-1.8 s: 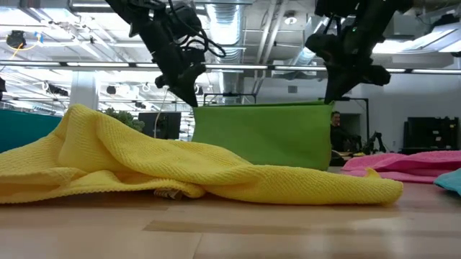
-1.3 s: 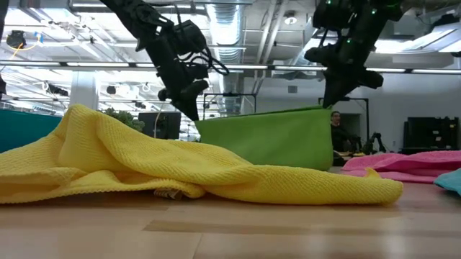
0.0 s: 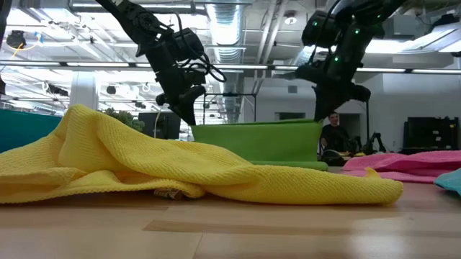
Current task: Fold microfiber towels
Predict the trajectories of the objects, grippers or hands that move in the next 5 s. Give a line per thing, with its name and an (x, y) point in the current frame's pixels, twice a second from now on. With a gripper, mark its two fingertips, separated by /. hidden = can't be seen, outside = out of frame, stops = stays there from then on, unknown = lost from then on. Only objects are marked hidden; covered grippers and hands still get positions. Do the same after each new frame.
green microfiber towel: (258, 147) (258, 147) (258, 147) (258, 147) (259, 146) (260, 144) (260, 143) (261, 141) (261, 141) (262, 139) (263, 138)
robot's left gripper: (193, 126)/(193, 126) (195, 126)/(195, 126) (191, 120)/(191, 120) (193, 122)/(193, 122) (194, 122)/(194, 122) (194, 128)/(194, 128) (191, 111)/(191, 111) (188, 112)/(188, 112) (191, 117)/(191, 117) (189, 104)/(189, 104) (186, 109)/(186, 109)
robot's right gripper: (317, 122)/(319, 122) (317, 130)/(318, 131) (322, 118)/(323, 119) (322, 127)/(323, 127) (324, 124)/(325, 124) (323, 121)/(324, 121) (330, 114)/(331, 114) (330, 113)/(331, 114) (327, 117)/(329, 117) (332, 103)/(333, 103) (343, 103)/(344, 103)

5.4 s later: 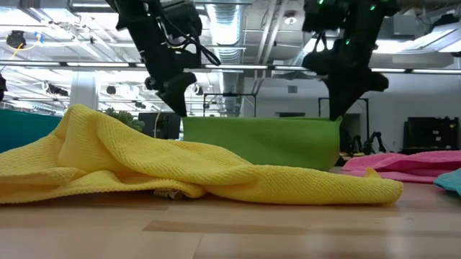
green microfiber towel: (261, 145) (262, 147) (262, 150) (262, 152) (262, 157) (261, 164) stops
robot's left gripper: (184, 117)/(184, 117) (192, 124)/(192, 124) (194, 125)/(194, 125) (196, 136)/(196, 136) (195, 141)/(195, 141) (192, 142)/(192, 142) (199, 140)/(202, 140) (198, 140)/(206, 140) (218, 120)/(225, 114) (213, 126)/(217, 120) (202, 144)/(205, 142)
robot's right gripper: (334, 120)/(336, 121) (326, 125)/(327, 125) (320, 132)/(322, 132) (320, 134)/(322, 134) (315, 131)/(317, 132) (316, 144)/(318, 144) (305, 143)/(311, 144) (299, 139)/(306, 140) (298, 139)/(303, 140) (292, 148)/(295, 148) (286, 153)/(289, 153)

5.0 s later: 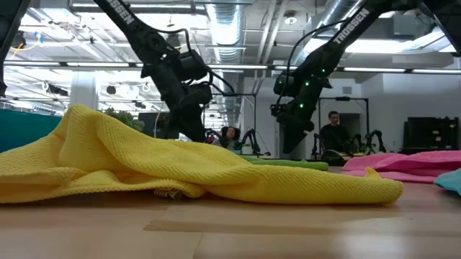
robot's left gripper: (202, 144)/(205, 142) (201, 150)/(203, 149) (200, 151)/(202, 150) (201, 150)/(203, 149) (202, 149)/(204, 149) (202, 151)/(204, 151) (199, 168)/(201, 168) (197, 170)/(199, 170) (197, 170)/(198, 170) (196, 170)/(198, 170) (200, 164)/(202, 164)
robot's right gripper: (286, 153)/(289, 153) (289, 159)/(291, 158) (291, 159)/(292, 158) (288, 157)/(289, 157) (290, 165)/(291, 164) (286, 160)/(287, 159) (285, 157)/(286, 157) (297, 159)/(299, 160) (300, 157)/(302, 157) (301, 153)/(304, 154) (295, 123)/(299, 125)

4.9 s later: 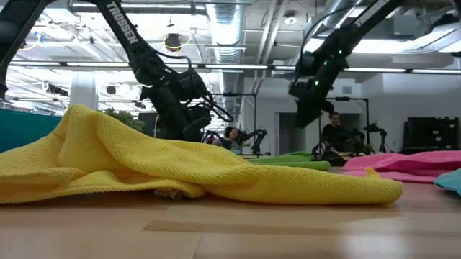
robot's left gripper: (198, 168)/(201, 168) (212, 139)/(214, 138) (219, 123)/(220, 122) (223, 139)/(224, 139) (221, 149)/(222, 150) (219, 159)/(219, 160) (218, 155)/(219, 155) (218, 156)/(219, 157) (219, 141)/(220, 141) (215, 142)/(215, 142) (202, 168)/(202, 168)
robot's right gripper: (296, 125)/(301, 127) (282, 143)/(286, 146) (294, 159)/(299, 161) (294, 159)/(299, 161) (294, 159)/(299, 161) (294, 159)/(299, 161) (298, 162)/(303, 164) (299, 167)/(304, 170) stops

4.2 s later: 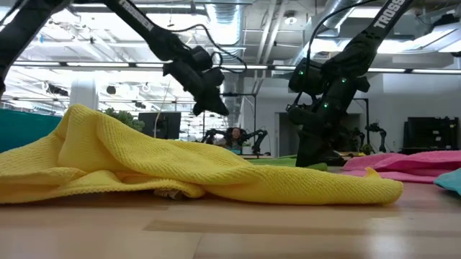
green microfiber towel: (262, 163) (267, 164) (271, 164) (276, 165) (277, 165) stops
robot's left gripper: (228, 114)/(228, 114) (212, 158)/(212, 158) (200, 171)/(200, 171) (210, 177)/(210, 177) (216, 146)/(216, 146) (205, 163)/(205, 163) (201, 171)/(201, 171) stops
robot's right gripper: (299, 167)/(304, 170) (299, 168)/(303, 171) (304, 168)/(308, 171) (325, 168)/(327, 171) (282, 117)/(285, 121) (246, 153)/(250, 154) (252, 160)/(257, 160) (242, 146)/(245, 148) (252, 161)/(256, 160) (239, 157)/(243, 158) (251, 163)/(256, 164)

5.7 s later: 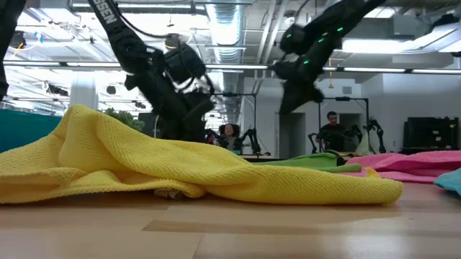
robot's left gripper: (209, 159)/(211, 158) (230, 132)/(238, 125) (221, 166)/(226, 163) (223, 164)/(228, 160) (231, 140)/(236, 134) (237, 56)/(240, 47) (224, 30)/(228, 20) (225, 35)/(229, 25) (220, 37)/(225, 28) (216, 42)/(225, 25) (216, 43)/(226, 25)
robot's right gripper: (283, 113)/(286, 115) (309, 149)/(313, 151) (313, 166)/(317, 167) (304, 133)/(307, 136) (334, 161)/(335, 163) (323, 109)/(323, 113) (322, 68)/(322, 74) (315, 76)/(316, 81) (317, 76)/(316, 81) (314, 74)/(314, 79) (313, 76)/(313, 81)

